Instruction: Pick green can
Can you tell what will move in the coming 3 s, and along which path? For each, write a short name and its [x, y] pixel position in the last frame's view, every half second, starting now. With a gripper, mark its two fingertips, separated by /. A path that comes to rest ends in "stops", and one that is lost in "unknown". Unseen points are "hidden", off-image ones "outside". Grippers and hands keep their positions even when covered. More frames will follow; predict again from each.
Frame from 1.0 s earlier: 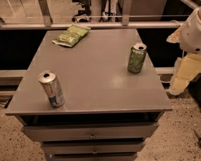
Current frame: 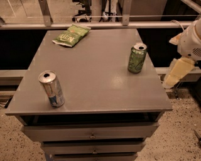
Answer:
green soda can: [137, 58] [137, 58] [137, 58] [137, 58] [137, 58] [136, 52] [136, 46]
robot gripper: [166, 86]/[170, 41] [156, 81]/[167, 43] [145, 77]/[159, 44] [136, 74]/[150, 47] [129, 70]/[141, 49] [128, 63]/[138, 46] [127, 55]/[135, 43]

